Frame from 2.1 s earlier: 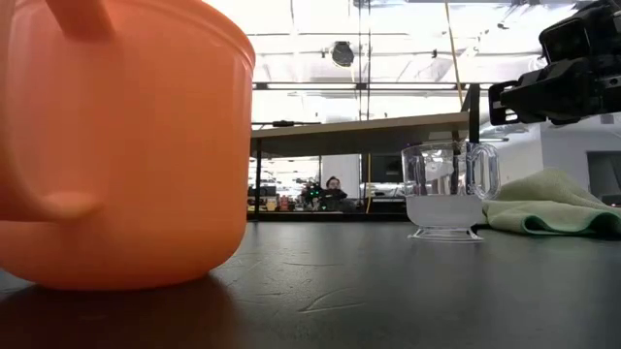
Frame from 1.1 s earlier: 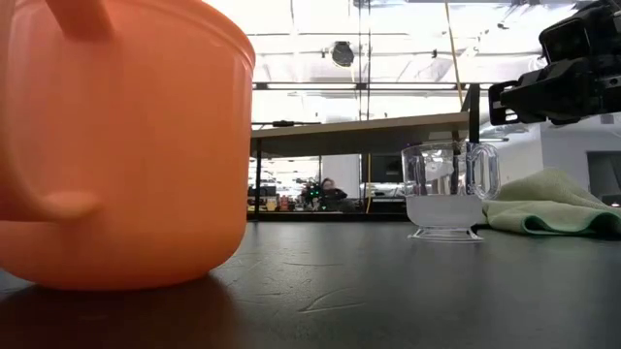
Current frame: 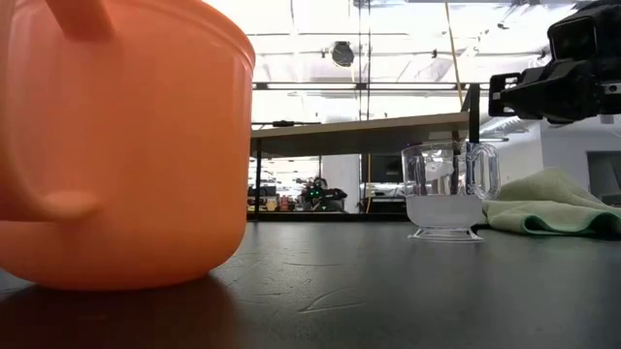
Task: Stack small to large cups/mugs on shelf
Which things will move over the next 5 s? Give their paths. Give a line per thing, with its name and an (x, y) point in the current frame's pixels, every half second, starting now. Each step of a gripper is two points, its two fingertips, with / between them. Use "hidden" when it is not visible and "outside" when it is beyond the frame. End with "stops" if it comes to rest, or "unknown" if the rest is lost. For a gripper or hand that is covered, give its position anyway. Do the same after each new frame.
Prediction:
black robot gripper: (501, 97)/(503, 96) (495, 55)/(497, 53) (497, 22)/(500, 19) (477, 0)/(480, 0) (441, 0)/(444, 0) (429, 51)/(434, 52) (416, 95)/(426, 94) (401, 111)/(430, 101) (400, 122)/(430, 114) (399, 135)/(429, 128) (399, 148)/(428, 143)

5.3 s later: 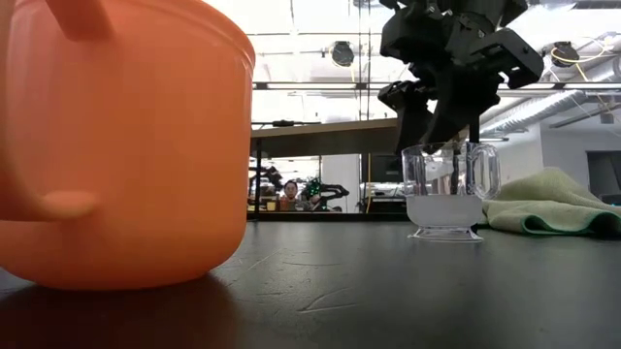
clear footed mug: (447, 191) (447, 191) (447, 191) (451, 190) (452, 190) (458, 189) (466, 189) (464, 188) (455, 186) (457, 143) (459, 101)
black robot gripper: (399, 156)/(427, 152) (398, 155)/(425, 151) (400, 157)/(430, 153) (403, 155)/(440, 153) (400, 160)/(439, 158) (403, 160)/(428, 158) (418, 165)/(428, 165) (419, 165)/(425, 165) (410, 161)/(417, 161) (413, 126)/(420, 126) (416, 90)/(423, 90)

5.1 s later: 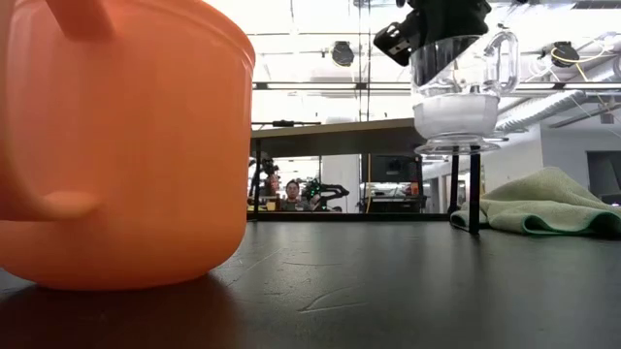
clear footed mug: (459, 92) (473, 61) (486, 30) (499, 62) (484, 69) (448, 65) (402, 45) (356, 31) (331, 44) (315, 62) (320, 74)
black robot gripper: (416, 83)/(423, 83) (437, 53)/(444, 53) (457, 23)/(465, 22) (479, 54)/(488, 54) (475, 60)/(481, 60) (456, 57)/(453, 56) (421, 46)/(414, 43) (374, 38)/(369, 34) (344, 50)/(338, 46) (323, 66)/(318, 62) (325, 75)/(320, 72)

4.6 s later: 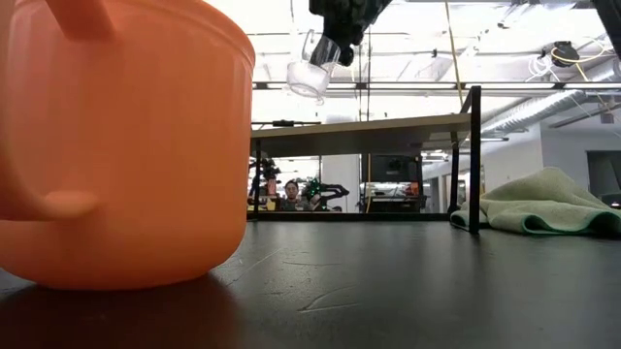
clear footed mug: (312, 66) (321, 76) (330, 87) (335, 94) (336, 99) (336, 103) (336, 103) (342, 105) stops
black robot gripper: (319, 69)/(314, 65) (327, 77)/(322, 74) (334, 84)/(329, 83) (337, 90)/(332, 89) (337, 96)/(333, 94) (337, 100)/(334, 98) (337, 100)/(333, 99) (341, 101)/(332, 102) (342, 98)/(334, 97) (342, 75)/(338, 72) (357, 52)/(354, 49)

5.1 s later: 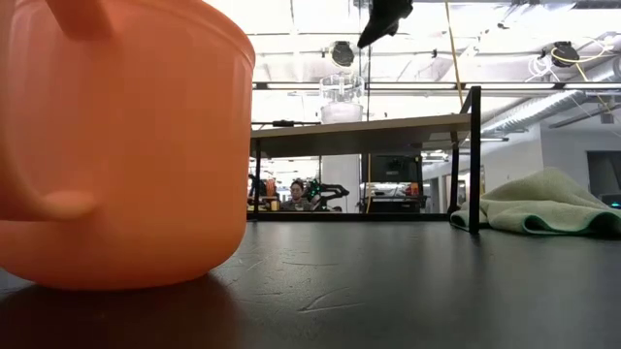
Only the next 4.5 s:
black robot gripper: (361, 47)/(358, 45) (397, 38)/(394, 36) (428, 35)/(425, 33) (458, 32)/(456, 31) (481, 33)/(479, 33) (495, 40)/(494, 41) (501, 46)/(499, 47) stops

